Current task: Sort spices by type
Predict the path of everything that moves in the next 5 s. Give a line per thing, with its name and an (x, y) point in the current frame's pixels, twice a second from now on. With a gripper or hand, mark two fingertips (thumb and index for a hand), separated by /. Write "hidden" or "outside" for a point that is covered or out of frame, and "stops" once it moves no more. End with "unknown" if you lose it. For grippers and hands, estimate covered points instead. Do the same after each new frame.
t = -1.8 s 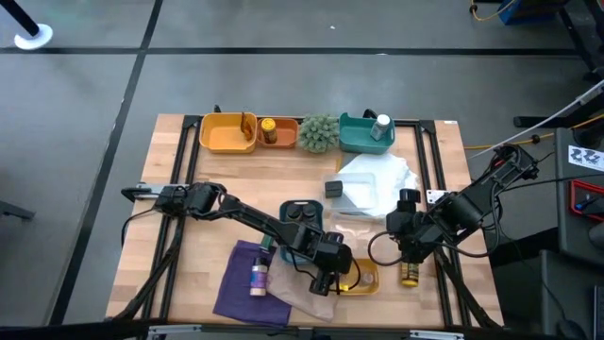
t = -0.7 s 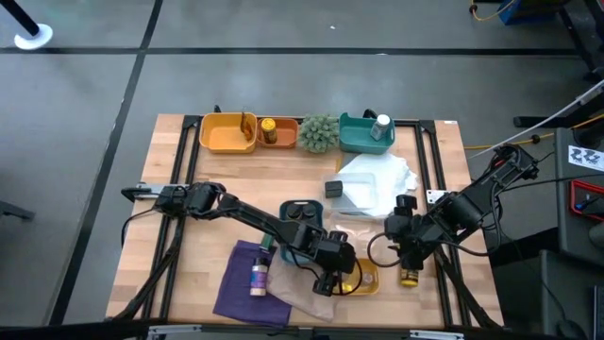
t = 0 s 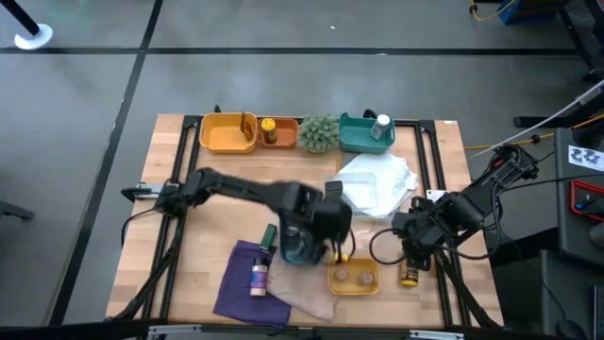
yellow-capped spice bottle: (410, 270) (409, 269) (409, 267) (411, 263) (413, 261) (417, 263) (421, 270) (403, 262) (355, 228) (306, 195) (291, 154)
robot's left gripper: (336, 233)/(330, 248) (338, 202)/(331, 217) (337, 211)/(330, 226) (335, 221)/(327, 236) (333, 222)/(325, 237) (333, 222)/(326, 237) (334, 213)/(327, 228) (328, 202)/(321, 219) (308, 150)/(306, 169) (294, 104)/(296, 122) (266, 87)/(270, 104)
robot's right gripper: (403, 250)/(405, 231) (414, 263)/(412, 242) (424, 277)/(410, 262) (415, 278)/(400, 268) (417, 270)/(402, 260) (416, 272)/(406, 260) (418, 282)/(410, 268) (414, 285)/(409, 269) (376, 256)/(373, 239) (332, 198)/(328, 182) (287, 147)/(287, 130)

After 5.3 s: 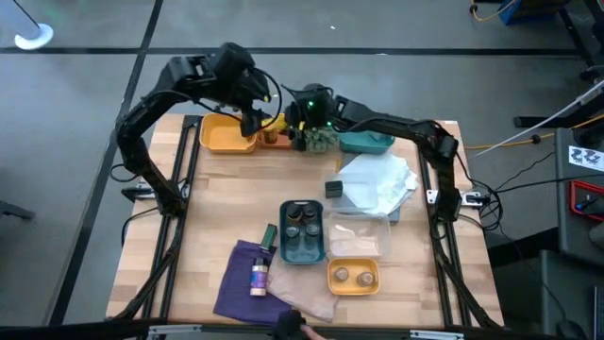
hand on the right: (297, 333)/(303, 326) (293, 317)/(300, 311) (293, 317)/(300, 312) (293, 317)/(301, 312) (295, 318)/(303, 313) (295, 318)/(304, 312) (295, 318)/(304, 311) (295, 317)/(305, 311) outside outside outside
robot's left gripper: (266, 99)/(270, 115) (264, 110)/(266, 125) (266, 104)/(269, 118) (269, 110)/(273, 123) (270, 114)/(274, 126) (274, 116)/(278, 128) (274, 115)/(278, 128) (274, 113)/(278, 126) (252, 135)/(258, 146) (253, 183)/(258, 195) (249, 205)/(259, 215)
robot's right gripper: (279, 132)/(280, 117) (275, 126)/(278, 113) (273, 125)/(278, 112) (273, 129)/(278, 117) (276, 135)/(281, 123) (276, 136)/(281, 123) (276, 136)/(281, 123) (274, 129)/(279, 116) (287, 121)/(290, 105) (312, 142)/(313, 125) (338, 152)/(338, 136)

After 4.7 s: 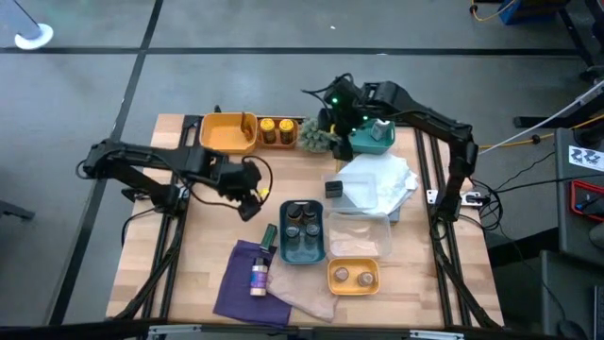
dark green spice bottle: (268, 239) (268, 239) hidden hidden hidden hidden hidden hidden (277, 192) (300, 192) (318, 199)
robot's left gripper: (251, 192)/(258, 204) (254, 216)/(264, 226) (262, 233)/(272, 243) (264, 234)/(274, 245) (264, 236)/(273, 246) (266, 238)/(271, 244) (265, 238)/(270, 243) (255, 226)/(260, 230) (264, 194)/(268, 199) (294, 190)/(298, 198) (312, 200)/(314, 209)
robot's right gripper: (324, 148)/(325, 131) (347, 158)/(348, 141) (360, 179)/(362, 163) (358, 199)/(361, 182) (356, 216)/(358, 199) (357, 221)/(358, 203) (357, 221)/(358, 203) (354, 221)/(356, 203) (339, 212)/(341, 193) (332, 213)/(332, 192) (332, 211)/(331, 188)

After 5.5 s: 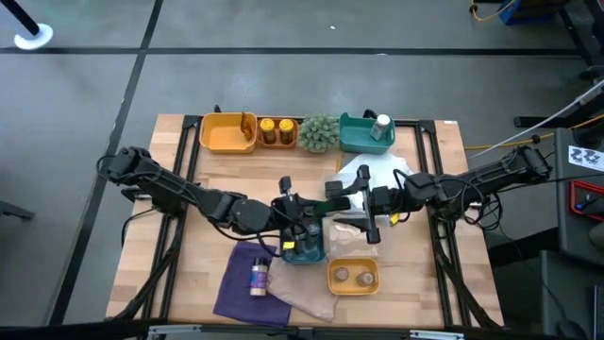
dark green spice bottle: (332, 206) (334, 206) (336, 206) (345, 202) (352, 198) (348, 197) (344, 197) (341, 198) stops
robot's right gripper: (333, 219)/(331, 195) (328, 217)/(326, 204) (333, 212)/(332, 202) (346, 208)/(346, 199) (343, 199)/(344, 192) (345, 195)/(346, 188) (338, 197)/(339, 190) stops

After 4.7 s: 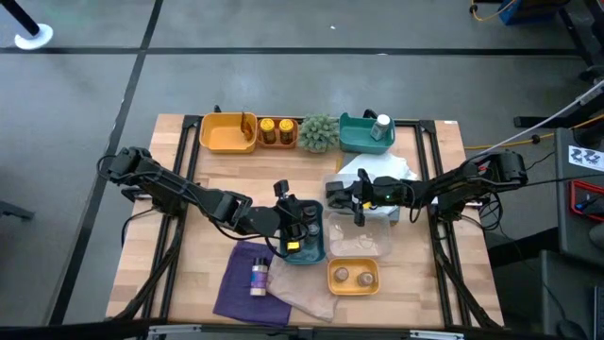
robot's left gripper: (315, 205)/(317, 217) (315, 205)/(317, 217) (315, 205)/(317, 217) (314, 205)/(317, 217) (314, 205)/(317, 217) (308, 209)/(311, 221) (280, 249)/(284, 258) (253, 271)/(262, 275) stops
robot's right gripper: (335, 201)/(336, 192) (335, 202)/(336, 192) (335, 203)/(336, 190) (336, 204)/(338, 191) (341, 203)/(344, 190) (353, 200)/(354, 186) (362, 201)/(363, 187) stops

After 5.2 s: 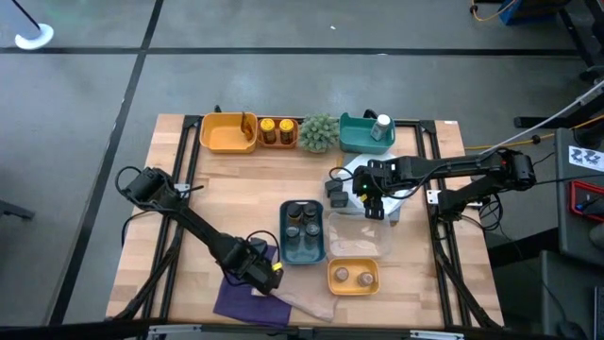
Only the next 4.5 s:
purple-labelled spice bottle with black cap: (259, 277) (260, 277) (261, 278) (261, 276) (261, 274) hidden hidden (272, 249) (285, 245) (292, 251)
robot's left gripper: (257, 272)/(266, 275) (256, 272)/(266, 276) (257, 270)/(266, 275) (258, 268)/(271, 275) (261, 270)/(269, 275) (265, 264)/(272, 269) (265, 255)/(271, 262) (279, 243)/(283, 252) (293, 237)/(297, 248) (300, 240)/(306, 250)
robot's right gripper: (362, 202)/(363, 187) (362, 202)/(363, 187) (362, 202)/(363, 187) (363, 202)/(364, 187) (363, 202)/(364, 187) (363, 202)/(364, 187) (355, 195)/(356, 181) (329, 204)/(328, 189) (304, 226)/(303, 209) (301, 228)/(303, 212)

